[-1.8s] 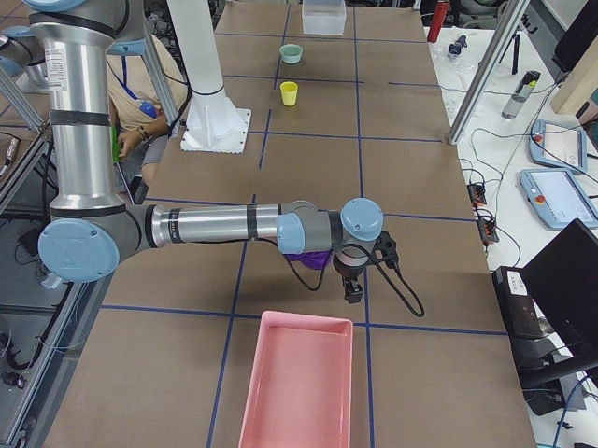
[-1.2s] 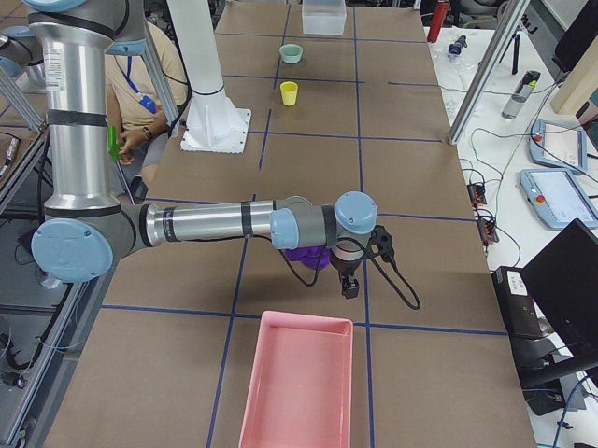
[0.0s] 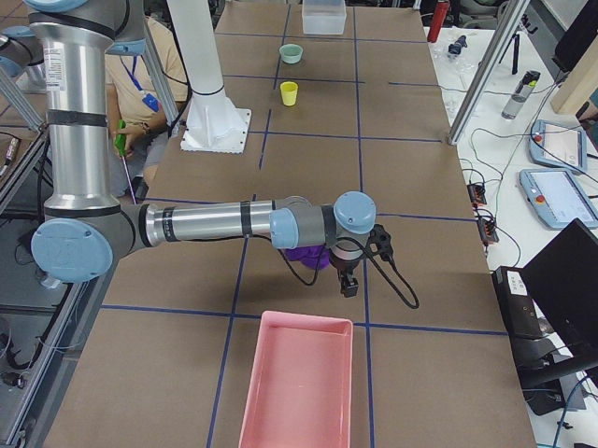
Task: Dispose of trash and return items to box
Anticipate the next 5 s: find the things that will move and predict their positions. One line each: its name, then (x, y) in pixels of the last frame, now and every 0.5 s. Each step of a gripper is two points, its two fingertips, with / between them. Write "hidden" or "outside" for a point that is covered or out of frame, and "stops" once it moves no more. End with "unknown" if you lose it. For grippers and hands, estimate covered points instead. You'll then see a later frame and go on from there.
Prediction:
yellow cup: (289, 93) (289, 93) (289, 93) (289, 93) (289, 93) (289, 93) (289, 93) (289, 93) (298, 79) (309, 60) (320, 42)
robot's left gripper: outside/(343, 3) (347, 10)/(343, 17) (334, 34)/(331, 40) (298, 66)/(297, 73) (283, 76)/(283, 85) (284, 79)/(285, 88) (285, 82)/(286, 91) (286, 89)/(287, 97) (287, 94)/(287, 96) (298, 77)/(298, 77) (323, 40)/(323, 40)

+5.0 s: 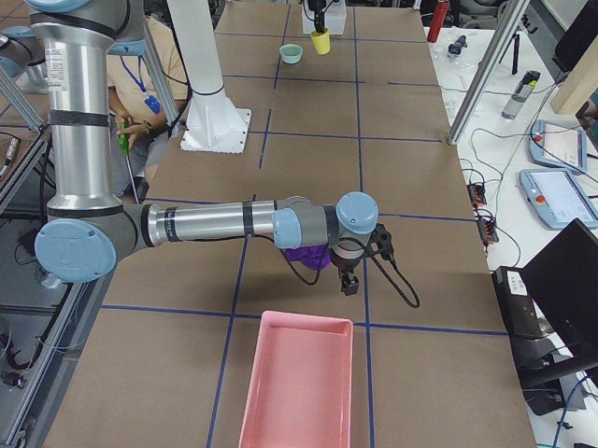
yellow cup: (320, 42) (331, 11) hidden (320, 3) (319, 6) (318, 11) (318, 16) stops
robot's left gripper: (323, 40)/(323, 40) (335, 7)/(334, 7) outside (322, 2)/(322, 2) (318, 14)/(318, 14) (317, 21)/(316, 21) (323, 13)/(317, 17) outside outside stops
robot's right gripper: (335, 260)/(345, 289) (333, 259)/(342, 289) (333, 255)/(343, 285) (334, 253)/(344, 283) (334, 251)/(344, 281) (333, 249)/(343, 278) (331, 240)/(341, 268) (319, 223)/(322, 250) (305, 210)/(302, 233) (301, 212)/(298, 230) (297, 227)/(297, 228)

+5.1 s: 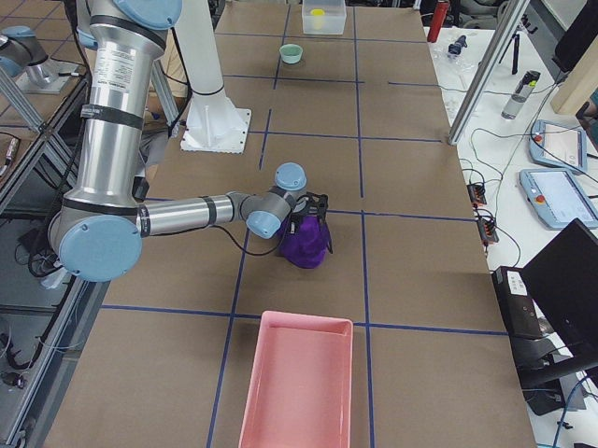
purple cloth: (305, 242) (320, 241) (329, 257) (327, 307) (321, 346) (309, 367) (306, 373) stops
robot's left gripper: outside outside outside/(336, 2) (338, 1)/(335, 6) (337, 6)/(334, 10) (332, 19)/(330, 25) (317, 29)/(316, 37) (304, 40)/(299, 47) (298, 45)/(292, 52) (295, 47)/(290, 54) (295, 51)/(291, 57)
robot's right gripper: (297, 228)/(297, 228) (317, 221)/(317, 222) (331, 232)/(331, 233) (326, 285)/(326, 286) (320, 341)/(320, 342) (315, 338)/(317, 357) (335, 292)/(341, 328) (336, 280)/(342, 315) (334, 278)/(339, 313) stops

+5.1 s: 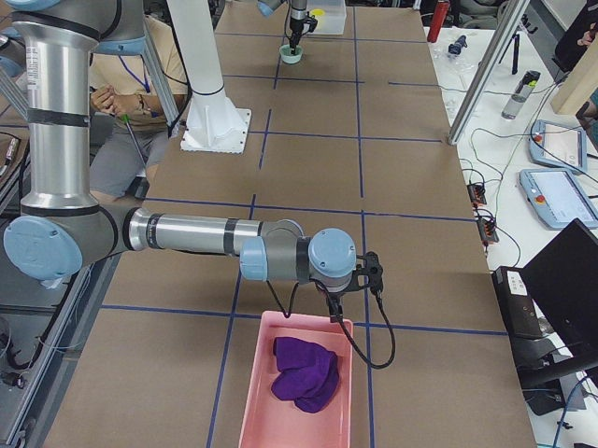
pale green bowl: (291, 53) (295, 45) (300, 37) (304, 28) hidden hidden hidden (315, 2) (317, 6) (318, 10) (319, 10)
robot's left gripper: (294, 53)/(291, 58) (293, 57)/(293, 58) (295, 51)/(295, 52) (309, 32)/(309, 32) outside outside outside (318, 4)/(318, 4) (323, 1)/(320, 4) outside outside
robot's right gripper: (331, 277)/(335, 311) (330, 276)/(334, 310) (331, 275)/(335, 309) (331, 274)/(336, 308) (330, 273)/(336, 306) (330, 273)/(335, 306) (329, 273)/(334, 306) (328, 274)/(333, 306) (331, 274)/(336, 306) (337, 257)/(341, 289) (344, 231)/(349, 261)

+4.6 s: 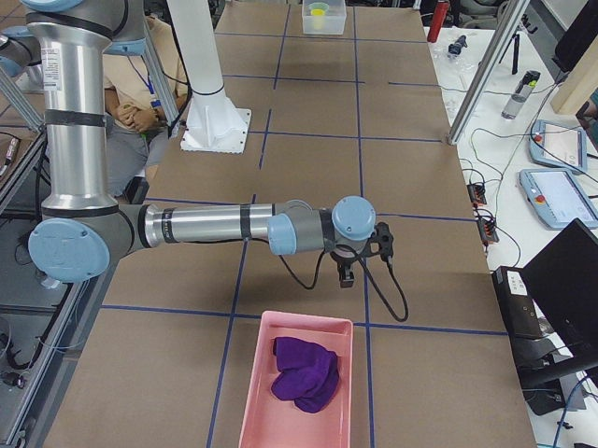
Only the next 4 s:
robot's left gripper: outside outside outside/(334, 1) outside/(328, 4) outside stops
robot's right gripper: (339, 250)/(343, 281) (344, 231)/(349, 260) (337, 239)/(342, 268) (330, 250)/(338, 280) (328, 245)/(336, 275) (330, 241)/(338, 272) (330, 243)/(338, 274) (331, 241)/(339, 271) (334, 238)/(343, 268)

